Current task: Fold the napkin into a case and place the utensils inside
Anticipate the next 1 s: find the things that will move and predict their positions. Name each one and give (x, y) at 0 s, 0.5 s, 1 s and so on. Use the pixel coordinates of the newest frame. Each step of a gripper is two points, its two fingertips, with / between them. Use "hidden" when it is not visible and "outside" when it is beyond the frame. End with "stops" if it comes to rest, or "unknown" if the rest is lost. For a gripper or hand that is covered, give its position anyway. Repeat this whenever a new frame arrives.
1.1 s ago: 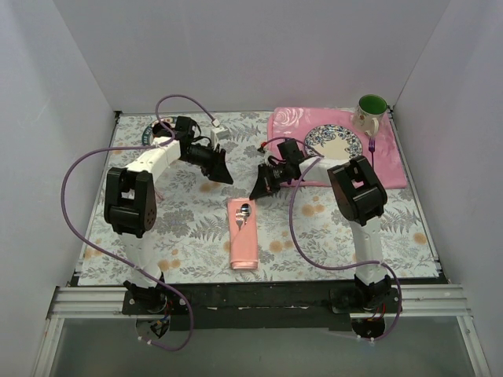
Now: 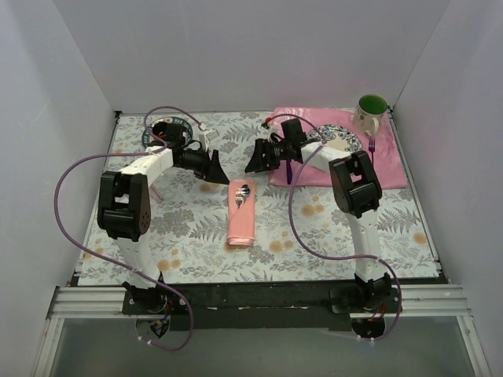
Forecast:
robot's left gripper: (222, 179)/(229, 182) (198, 126)/(216, 134) (181, 168)/(203, 169)
robot's right gripper: (246, 170)/(255, 170) (274, 119)/(287, 110) (319, 193)/(337, 184)

